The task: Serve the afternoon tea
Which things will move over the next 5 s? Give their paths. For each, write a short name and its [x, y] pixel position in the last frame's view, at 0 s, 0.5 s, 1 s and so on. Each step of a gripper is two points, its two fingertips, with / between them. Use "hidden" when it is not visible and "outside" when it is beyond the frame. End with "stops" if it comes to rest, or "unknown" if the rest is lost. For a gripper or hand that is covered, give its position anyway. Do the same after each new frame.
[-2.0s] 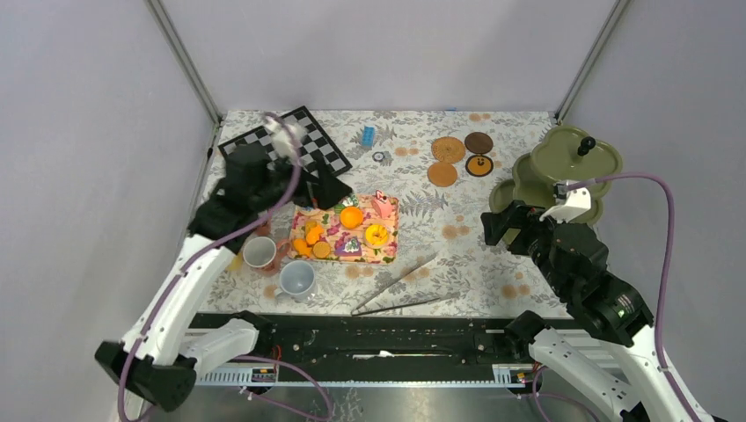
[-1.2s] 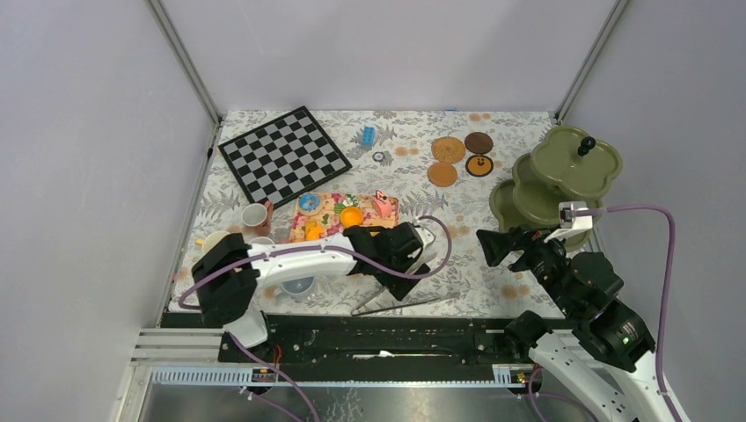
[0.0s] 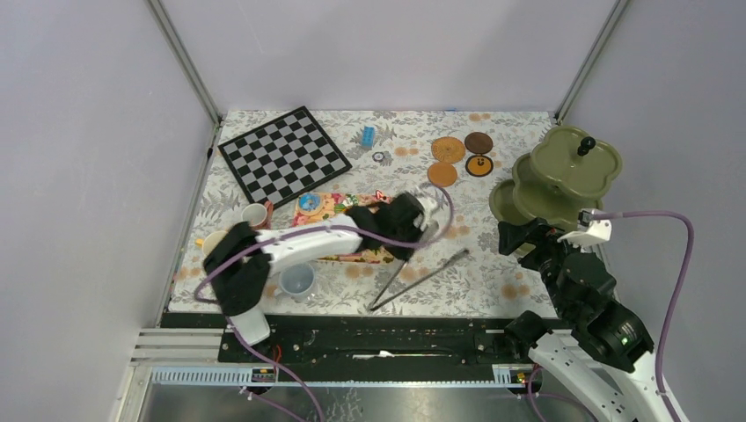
metal tongs: [413, 275] [359, 173] [347, 180] [346, 177] [344, 173] [343, 170] [341, 170] [342, 171] [345, 176] stops
robot's left gripper: [411, 252]/[411, 252] [356, 158]/[356, 158] [356, 167]/[356, 167] [350, 160]/[350, 160] [350, 162]/[350, 162] [350, 162]/[350, 161] [347, 173]/[349, 168] [347, 178]/[350, 170] [352, 167]/[352, 166] stops
robot's right gripper: [500, 221]/[532, 231] [426, 223]/[451, 220] [376, 209]/[382, 207] [354, 213]/[361, 207] [350, 197]/[356, 193] [352, 192]/[357, 190] [355, 189]/[359, 187] [356, 190]/[360, 189] [357, 195]/[361, 196] [346, 197]/[354, 198] [346, 196]/[352, 197]

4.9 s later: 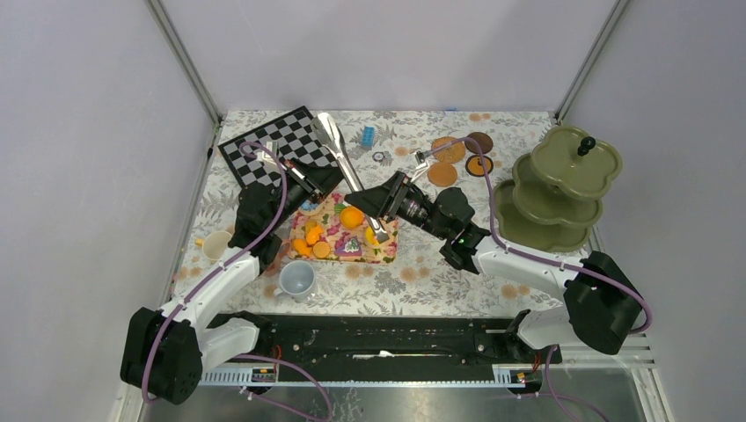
metal tongs: [349, 176] [360, 183] [426, 209] [416, 235] [408, 226] [405, 223] [402, 222] [431, 217] [469, 215] [488, 211] [502, 208]
pink cake slice: hidden hidden [381, 204] [381, 204] [381, 204] [381, 204] [381, 204] [412, 185] hidden hidden hidden
robot's left gripper: [348, 167]/[348, 167] [334, 189]/[344, 175] [268, 175]/[296, 164] [306, 118]/[337, 112] [289, 140]/[325, 140] [289, 137]/[325, 138] [289, 137]/[325, 138] [291, 138]/[327, 138] [308, 143]/[343, 146] [321, 147]/[356, 154] [322, 148]/[357, 155]
robot's right gripper: [346, 196]/[352, 196] [357, 200]/[366, 200] [425, 230]/[442, 223] [416, 252]/[433, 244] [407, 237]/[422, 230] [406, 237]/[418, 230] [405, 237]/[414, 232] [428, 230]/[438, 227] [468, 234]/[479, 234] [486, 229]/[496, 231] [496, 225]/[505, 228]

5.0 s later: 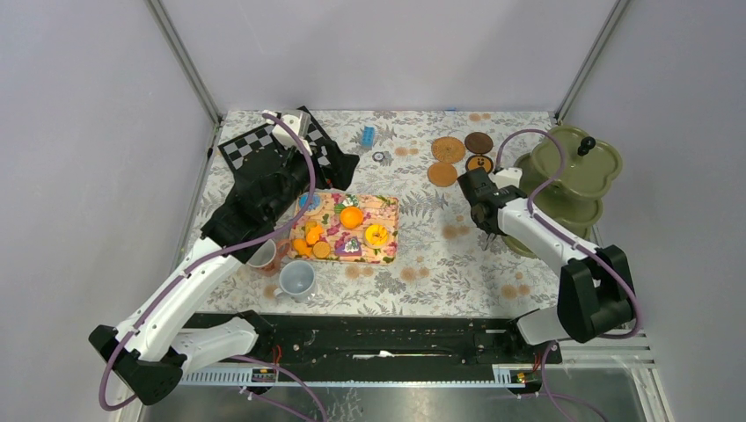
metal tongs: [504, 207] [505, 207] [505, 207] [503, 207] [503, 207] [503, 206] [496, 206] [444, 212] [398, 217] [379, 224] [371, 221]
robot's right gripper: [496, 225]/[505, 228] [495, 224]/[504, 227] [495, 224]/[504, 226] [499, 223]/[508, 227] [501, 224]/[509, 227] [496, 220]/[511, 227] [493, 218]/[508, 224] [462, 226]/[478, 226] [395, 232]/[408, 226] [376, 234]/[392, 229] [373, 234]/[389, 229]

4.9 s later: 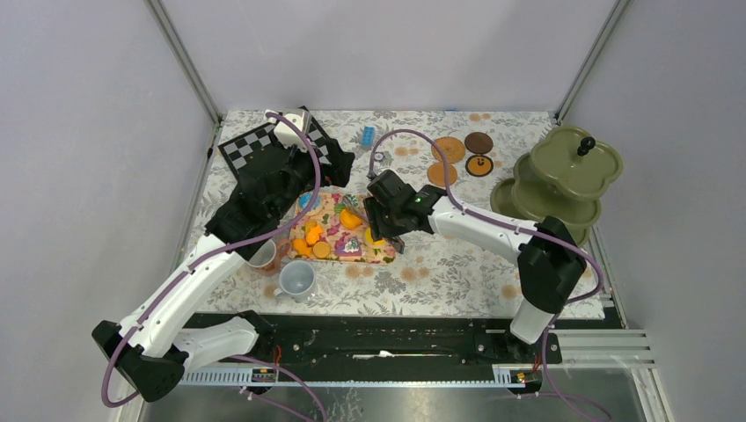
metal tongs: [372, 222] [366, 219] [360, 218] [358, 216] [357, 216] [378, 217] [438, 220] [497, 222] [499, 219] stops
robot's left gripper: [317, 147]/[353, 153] [315, 146]/[351, 152] [304, 143]/[341, 147] [303, 144]/[340, 146] [302, 144]/[339, 146] [302, 144]/[339, 146] [302, 144]/[339, 146] [305, 144]/[341, 147] [306, 145]/[342, 147] [311, 147]/[347, 151] [312, 147]/[348, 151]
robot's right gripper: [373, 235]/[390, 231] [368, 230]/[385, 223] [363, 233]/[379, 224] [362, 233]/[378, 223] [362, 232]/[376, 224] [361, 230]/[374, 223] [380, 223]/[394, 217] [485, 237]/[500, 240] [486, 234]/[500, 239] [492, 235]/[504, 242] [490, 234]/[507, 243]

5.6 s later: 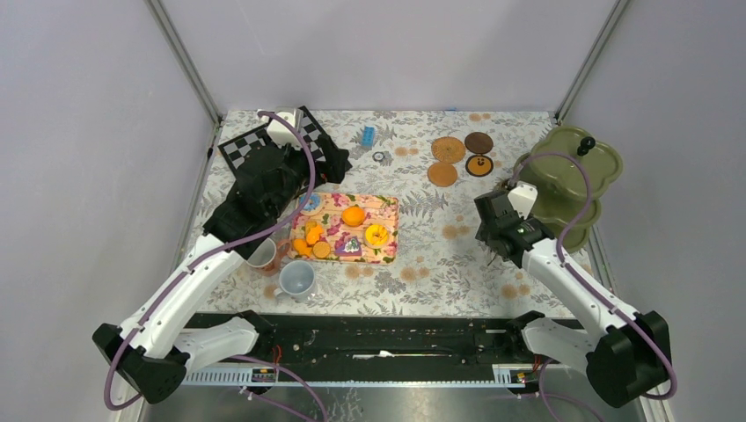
metal tongs: [508, 222] [428, 227] [397, 245] [391, 250] [388, 251] [387, 251] [386, 246] [413, 231] [466, 237] [514, 243] [520, 249]
purple cake slice: [349, 246] [349, 246] [349, 246] [349, 246] [349, 246] [347, 244] [345, 235] [358, 204] hidden hidden hidden
robot's right gripper: [488, 232]/[507, 239] [432, 239]/[448, 234] [396, 267]/[407, 251] [398, 268]/[408, 251] [396, 266]/[405, 252] [394, 265]/[401, 253] [394, 259]/[400, 250] [424, 228]/[434, 223] [477, 245]/[488, 248] [498, 248]/[507, 254] [507, 255]/[515, 263]

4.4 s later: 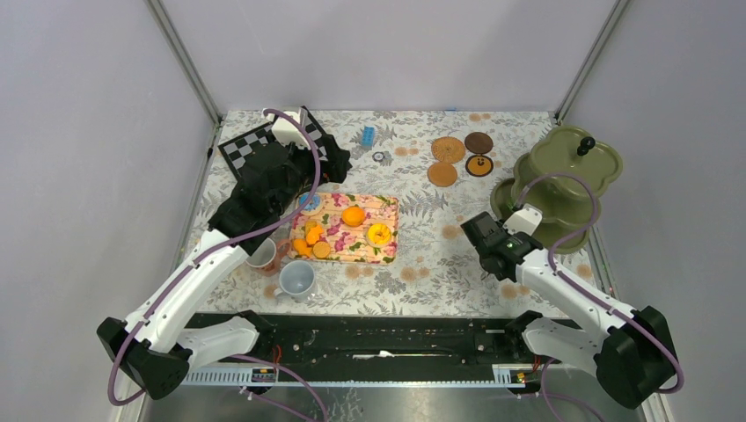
metal tongs: [513, 242] [520, 249] [522, 248] [524, 247] [527, 238] [452, 232] [422, 241] [408, 248] [415, 237] [423, 224] [432, 212]
yellow donut: [379, 234] [379, 234] [379, 234] [379, 234] [379, 234] [379, 234] [379, 234] [379, 234] [391, 216] [403, 196] [415, 176]
robot's right gripper: [497, 248]/[506, 254] [505, 255]/[514, 262] [509, 256]/[520, 266] [509, 256]/[523, 268] [506, 248]/[521, 258] [443, 243]/[458, 243] [412, 256]/[427, 246] [410, 264]/[426, 251] [407, 268]/[423, 255] [405, 267]/[415, 257] [428, 229]/[442, 223]

